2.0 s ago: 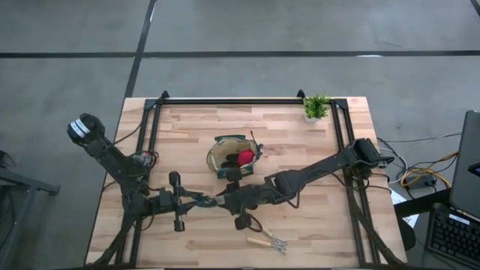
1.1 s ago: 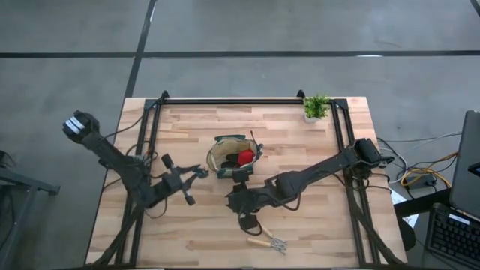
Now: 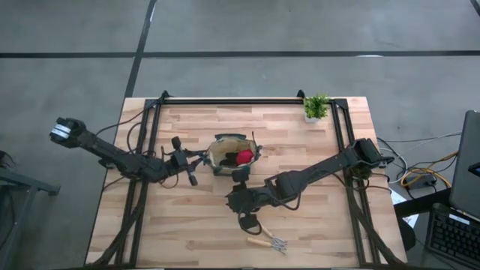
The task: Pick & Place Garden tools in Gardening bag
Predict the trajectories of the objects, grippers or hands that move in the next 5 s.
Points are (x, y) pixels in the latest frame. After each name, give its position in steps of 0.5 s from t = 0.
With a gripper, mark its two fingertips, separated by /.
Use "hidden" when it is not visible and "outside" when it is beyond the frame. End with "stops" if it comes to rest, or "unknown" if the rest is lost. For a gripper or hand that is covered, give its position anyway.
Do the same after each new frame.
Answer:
green pruning shears: (206, 160) (206, 160) (205, 161) (205, 163) (205, 164) (205, 166) (206, 170) stops
robot's left gripper: (206, 151)/(208, 154) (208, 153)/(209, 156) (206, 148)/(210, 157) (205, 147)/(209, 156) (204, 148)/(208, 157) (204, 155)/(207, 165) (202, 162)/(204, 171) (202, 174)/(202, 183) (203, 191)/(199, 201) (213, 191)/(210, 202) (216, 192)/(213, 204)
robot's right gripper: (226, 204)/(226, 198) (226, 203)/(225, 199) (226, 204)/(225, 199) (226, 204)/(225, 200) (226, 204)/(225, 200) (225, 204)/(224, 200) (225, 203)/(224, 200) (238, 207)/(237, 202) (248, 216)/(247, 213) (264, 230)/(264, 225) (264, 233)/(265, 228)

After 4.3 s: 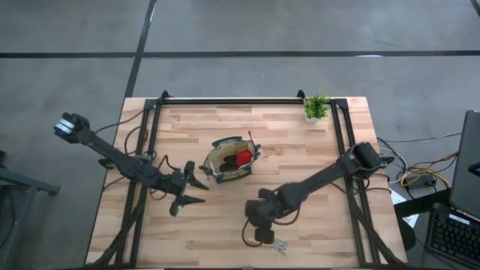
wooden-handled hand rake: (271, 235) (271, 235) (271, 235) (271, 235) (271, 231) (265, 220) (255, 210) (250, 201) (245, 197) (241, 196) (237, 194)
robot's left gripper: (209, 190)/(205, 201) (215, 192)/(212, 204) (216, 193)/(213, 204) (216, 193)/(213, 204) (216, 193)/(213, 204) (216, 193)/(213, 204) (216, 192)/(212, 204) (221, 197)/(218, 207) (232, 199)/(231, 210) (218, 198)/(214, 208) (220, 199)/(218, 209)
robot's right gripper: (257, 225)/(257, 221) (267, 238)/(268, 232) (265, 232)/(266, 226) (263, 231)/(264, 225) (263, 225)/(263, 223) (253, 219)/(253, 217) (244, 210)/(244, 207) (244, 205)/(243, 203) (243, 203)/(242, 201) (242, 197)/(240, 196) (232, 198)/(230, 198)

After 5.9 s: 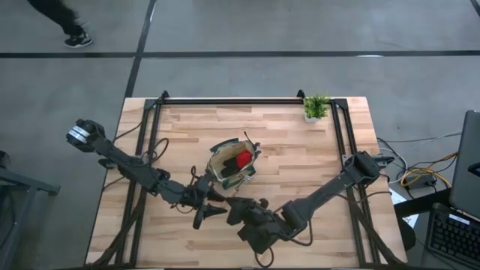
wooden-handled hand rake: (236, 193) (237, 193) (238, 194) (232, 179) (223, 187) (221, 190) (221, 190) (223, 188) (228, 189) stops
robot's left gripper: (228, 201)/(227, 210) (228, 204)/(227, 207) (229, 199)/(229, 203) (226, 180)/(226, 184) (223, 184)/(223, 189) (220, 186)/(220, 191) (220, 186)/(220, 191) (222, 186)/(222, 191) (226, 187)/(226, 192) stops
robot's right gripper: (229, 198)/(227, 198) (229, 199)/(227, 199) (228, 197)/(225, 196) (229, 197)/(229, 194) (225, 199)/(227, 194) (240, 183)/(242, 180) (241, 193)/(242, 189) (233, 194)/(234, 183) (227, 198)/(228, 184) (222, 192)/(223, 182) (222, 190)/(222, 187)

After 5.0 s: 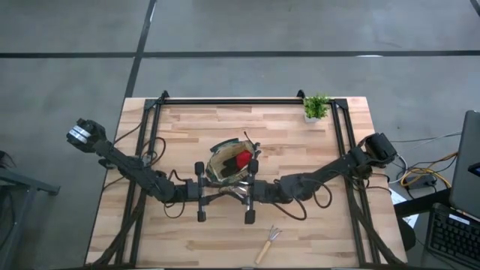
wooden-handled hand rake: (232, 190) (242, 190) (255, 189) (260, 177) (255, 174) (254, 173) (251, 170) (249, 173) stops
robot's right gripper: (222, 190)/(222, 187) (231, 190)/(231, 186) (247, 185)/(249, 182) (257, 171)/(259, 168) (248, 170)/(250, 168) (248, 169)/(249, 166) (246, 165)/(248, 162) (242, 172)/(245, 166) (247, 173)/(253, 164) (247, 179)/(251, 169) (241, 177)/(245, 167)

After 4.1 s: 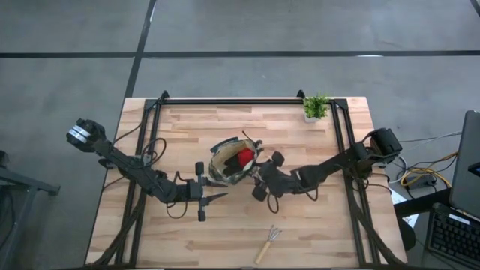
wooden-handled hand cultivator: (268, 245) (268, 245) (268, 245) (268, 245) (268, 245) (268, 245) (268, 243) (268, 240) (263, 229) (253, 211) (249, 202)
robot's left gripper: (227, 187)/(228, 193) (228, 186)/(228, 192) (228, 186)/(228, 192) (228, 186)/(228, 192) (227, 186)/(228, 192) (227, 186)/(228, 192) (228, 186)/(228, 192) (228, 186)/(228, 192) (228, 189)/(228, 195) (230, 198)/(230, 203) (235, 204)/(234, 209)
robot's right gripper: (249, 173)/(254, 164) (247, 179)/(251, 169) (243, 177)/(247, 167) (239, 176)/(243, 165) (245, 205)/(245, 193) (271, 244)/(267, 233) (272, 247)/(267, 236) (270, 245)/(268, 239) (267, 226)/(266, 223) (253, 208)/(252, 206) (245, 198)/(243, 197)

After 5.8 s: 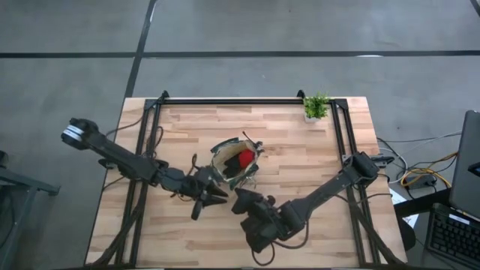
wooden-handled hand cultivator: (239, 194) (233, 192) (232, 190) (229, 188) (228, 186) (229, 185) (231, 181) (232, 177) (227, 182) stops
robot's left gripper: (228, 196)/(227, 201) (224, 197)/(223, 202) (226, 198)/(225, 203) (226, 194)/(226, 199) (227, 192)/(226, 201) (227, 191)/(227, 195) (227, 182)/(227, 186) (226, 177)/(226, 182) (223, 184)/(223, 189) (222, 177)/(222, 182) (220, 182)/(221, 186)
robot's right gripper: (238, 189)/(237, 188) (232, 187)/(231, 187) (231, 186)/(229, 186) (229, 183)/(227, 183) (229, 183)/(227, 183) (230, 184)/(227, 183) (233, 188)/(232, 186) (232, 187)/(233, 184) (241, 186)/(243, 182) (236, 174)/(239, 169) (230, 202)/(232, 193)

